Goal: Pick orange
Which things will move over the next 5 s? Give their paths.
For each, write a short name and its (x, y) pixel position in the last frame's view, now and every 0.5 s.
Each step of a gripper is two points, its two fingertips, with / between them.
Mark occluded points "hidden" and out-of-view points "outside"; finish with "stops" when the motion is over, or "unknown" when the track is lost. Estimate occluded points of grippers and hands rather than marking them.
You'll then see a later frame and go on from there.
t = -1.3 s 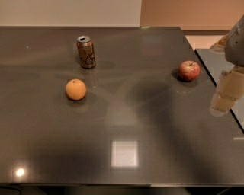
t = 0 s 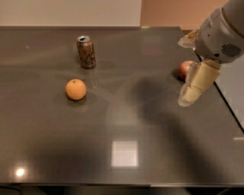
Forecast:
robot gripper: (183, 103)/(180, 43) (161, 105)/(157, 48) (140, 106)/(137, 52) (120, 105)/(117, 57) (103, 106)/(103, 61) (91, 108)/(91, 64) (82, 109)/(82, 66) (80, 108)/(82, 67) (78, 106)/(81, 70) (76, 103)/(79, 77) (75, 97)/(77, 80)

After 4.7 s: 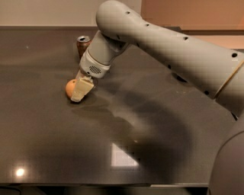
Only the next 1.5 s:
orange: (75, 90) (76, 86) (82, 71) (87, 58)
robot gripper: (75, 100)/(77, 80) (76, 95)/(78, 77) (82, 80)/(84, 61) (88, 68)/(90, 46)

